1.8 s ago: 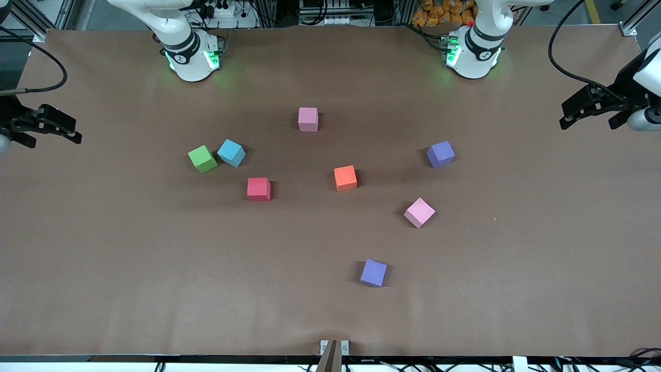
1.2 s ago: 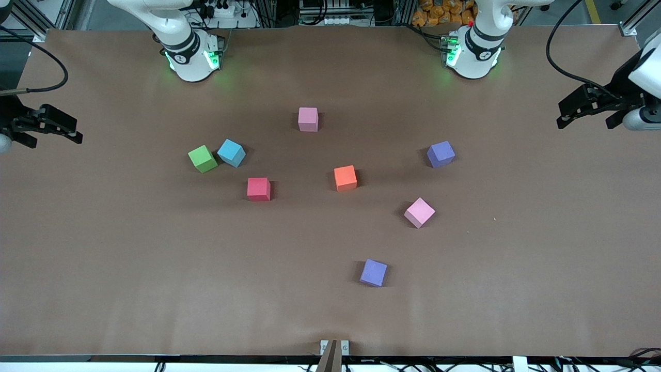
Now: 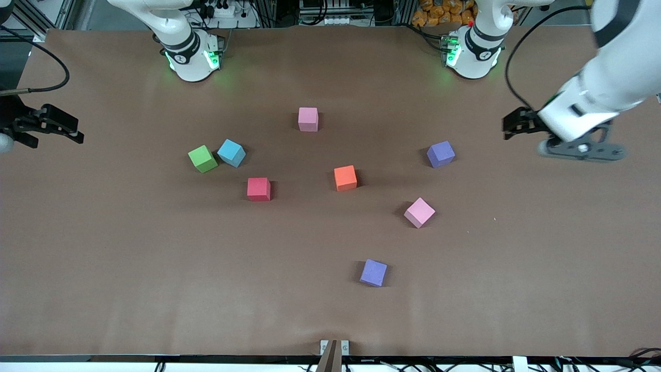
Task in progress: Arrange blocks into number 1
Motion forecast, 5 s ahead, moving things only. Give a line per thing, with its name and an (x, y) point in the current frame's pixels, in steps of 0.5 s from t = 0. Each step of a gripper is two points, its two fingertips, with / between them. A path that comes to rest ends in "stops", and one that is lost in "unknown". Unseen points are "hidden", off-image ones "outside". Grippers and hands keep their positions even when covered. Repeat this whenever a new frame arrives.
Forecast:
pink block: (308, 119) (308, 119) (308, 119) (308, 119) (308, 119) hidden (308, 119) (308, 119) (308, 119) (309, 120) (308, 133)
robot's left gripper: (508, 137)/(550, 141) (454, 143)/(491, 146) (410, 157)/(444, 157) (367, 162)/(398, 158) (324, 137)/(352, 132) (304, 124)/(330, 120) (291, 110)/(316, 108) (293, 118)/(319, 115) (296, 117)/(320, 114) (300, 117)/(316, 115) (300, 128)/(316, 127)
robot's right gripper: (41, 145)/(83, 140) (41, 145)/(83, 140) (41, 145)/(83, 140) (41, 145)/(83, 140) (64, 148)/(103, 142) (90, 153)/(127, 146) (100, 156)/(136, 148) stops

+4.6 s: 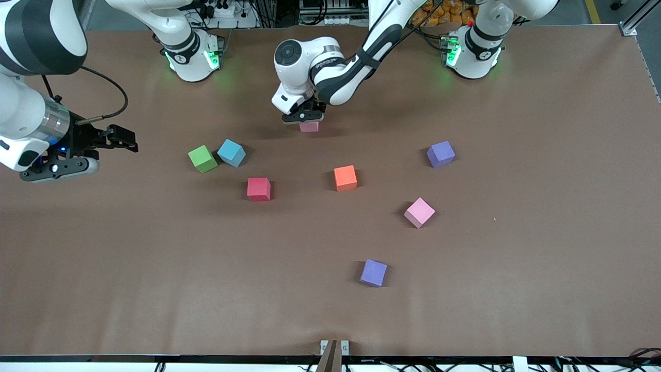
pink block: (309, 120) (308, 135) (306, 150) (304, 158) stops
robot's left gripper: (300, 117)/(315, 115) (300, 130)/(316, 130) (297, 148)/(313, 148) (297, 154)/(312, 155) (290, 152)/(316, 154) (298, 163)/(325, 162) (331, 177)/(358, 171) (331, 182)/(357, 174) (331, 177)/(357, 170) (336, 176)/(355, 171) (337, 170)/(354, 165)
robot's right gripper: (100, 156)/(136, 149) (100, 156)/(136, 149) (103, 157)/(138, 150) (113, 158)/(149, 152) (164, 169)/(198, 165) (182, 182)/(214, 178) (223, 188)/(253, 186) (233, 190)/(261, 189) (239, 192)/(267, 190) (245, 194)/(272, 192) (251, 194)/(268, 193)

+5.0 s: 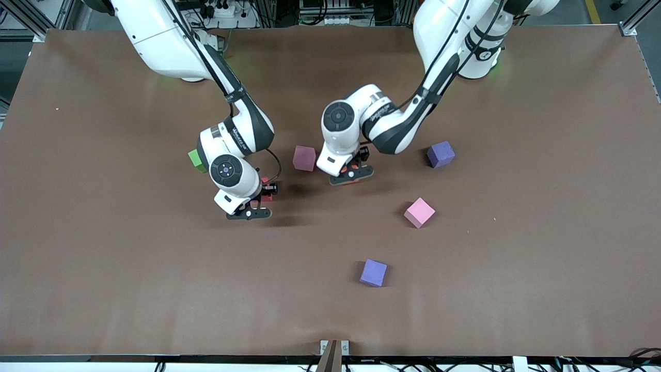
orange block: (347, 172) (339, 144) (323, 116) (313, 125) (308, 129) (307, 132) (307, 136) (307, 140) stops
red block: (260, 189) (265, 192) (259, 189) (234, 193) (218, 194) stops
robot's left gripper: (337, 169)/(354, 165) (328, 138)/(345, 135) (314, 111)/(330, 109) (303, 121)/(320, 120) (300, 122)/(316, 124) (298, 123)/(314, 125) (300, 130)/(316, 132) (301, 134)/(317, 135) (299, 135)/(315, 136) (299, 136)/(315, 137) (292, 136)/(318, 136)
robot's right gripper: (251, 194)/(268, 193) (256, 196)/(273, 195) (250, 194)/(267, 194) (224, 198)/(242, 199) (203, 200)/(221, 201) stops

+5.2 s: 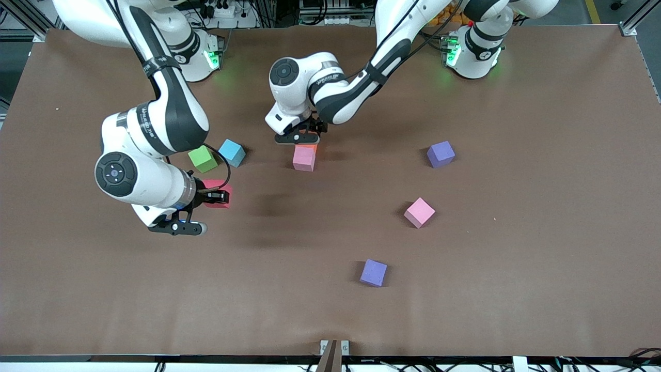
red block: (217, 193) (218, 193) (224, 190) (256, 185) (291, 185) (293, 186) (298, 183) (301, 181) stops
robot's left gripper: (291, 135)/(317, 134) (308, 151)/(336, 147) (348, 188)/(377, 185) (388, 216)/(417, 206) (411, 228)/(433, 209) (410, 223)/(427, 202) (415, 219)/(432, 199) (413, 220)/(430, 200) (412, 219)/(429, 200) (411, 219)/(429, 200) (415, 217)/(426, 205)
robot's right gripper: (206, 198)/(224, 199) (206, 197)/(224, 198) (211, 195)/(230, 196) (244, 189)/(262, 191) (280, 189)/(297, 190) (283, 189)/(300, 190) (287, 186)/(303, 187) (290, 184)/(306, 185) stops

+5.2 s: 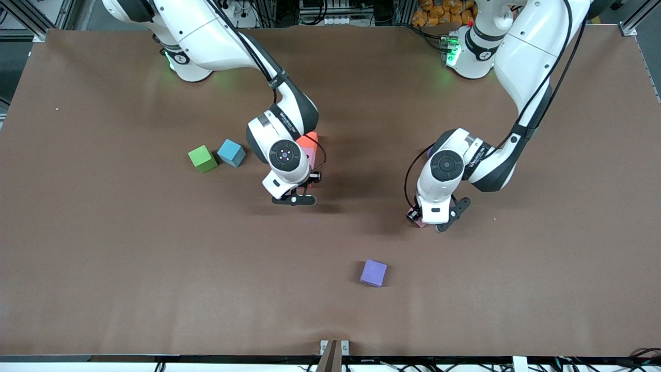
pink block: (422, 213) (418, 212) (389, 187) (349, 138) (328, 114) (313, 102) (310, 113) (310, 121) stops
light blue block: (231, 153) (231, 153) hidden (231, 153) (231, 153) (231, 153) hidden hidden hidden hidden (243, 188)
robot's left gripper: (414, 219)/(426, 207) (408, 218)/(420, 206) (379, 191)/(393, 182) (338, 144)/(354, 139) (315, 110)/(331, 108) (305, 101)/(321, 101) (302, 111)/(318, 111) (303, 122)/(318, 122) (301, 124)/(317, 124) (301, 126)/(316, 126) (296, 125)/(320, 126)
robot's right gripper: (292, 180)/(308, 181) (288, 180)/(312, 181) (256, 184)/(285, 185) (209, 178)/(239, 173) (213, 167)/(236, 152) (214, 161)/(232, 141) (224, 160)/(239, 140) (227, 162)/(242, 142) (231, 162)/(239, 149) (220, 174)/(230, 161) (227, 192)/(239, 180)

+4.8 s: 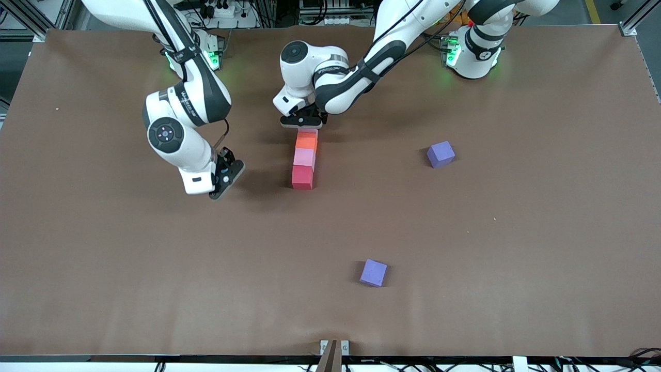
light blue block: hidden (244, 188) (257, 192) (266, 191) (286, 189) (293, 193) (299, 196) stops
robot's left gripper: (300, 126)/(317, 127) (297, 126)/(322, 127) (298, 124)/(325, 122) (316, 146)/(343, 142) (362, 186)/(391, 179) (413, 218)/(443, 209) (468, 220)/(501, 212) (467, 185)/(501, 180) (481, 156)/(518, 151) (523, 141)/(564, 133) (536, 126)/(581, 125)
robot's right gripper: (218, 184)/(228, 171) (239, 198)/(252, 187) (252, 201)/(266, 192) (262, 200)/(276, 191) (279, 196)/(294, 190) (291, 197)/(307, 192) (290, 201)/(306, 198) stops

